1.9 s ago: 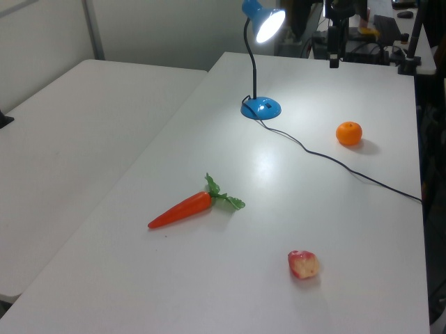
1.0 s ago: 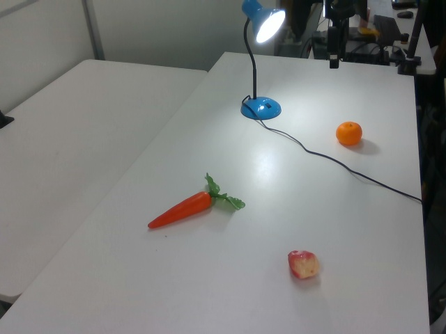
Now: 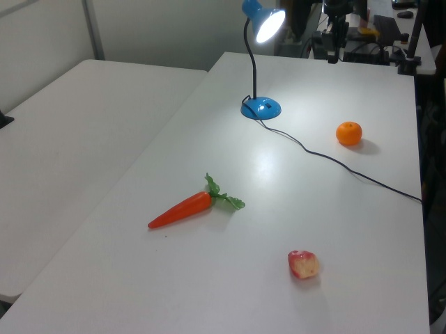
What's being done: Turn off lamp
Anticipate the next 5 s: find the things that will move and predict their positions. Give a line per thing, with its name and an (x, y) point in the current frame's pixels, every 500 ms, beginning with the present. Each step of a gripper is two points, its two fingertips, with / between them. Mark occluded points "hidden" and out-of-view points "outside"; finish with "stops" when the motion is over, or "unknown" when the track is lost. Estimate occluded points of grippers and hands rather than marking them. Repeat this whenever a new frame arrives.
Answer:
gripper: (333, 63)/(333, 64) (316, 62)/(316, 62) (308, 69)/(308, 69) (303, 77)/(303, 77) (292, 84)/(292, 84) (284, 91)/(284, 91) (277, 89)/(277, 89) (274, 91)/(274, 91) (271, 98)/(271, 98) (270, 103)/(270, 103) (269, 100)/(268, 100)

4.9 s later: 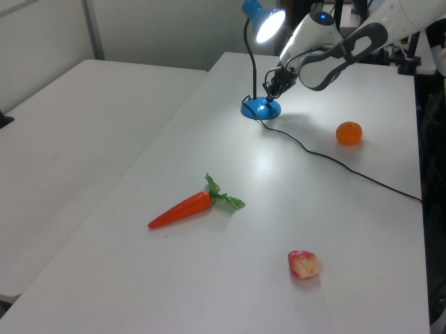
gripper: (269, 101)/(268, 101) (268, 103)/(268, 103) (267, 103)/(267, 103) (267, 103)/(267, 103) (268, 103)/(267, 103) (268, 104)/(267, 104) (269, 105)/(269, 105) (273, 110)/(273, 110) (281, 108)/(281, 109) (304, 89)/(297, 93) (320, 77)/(305, 89)

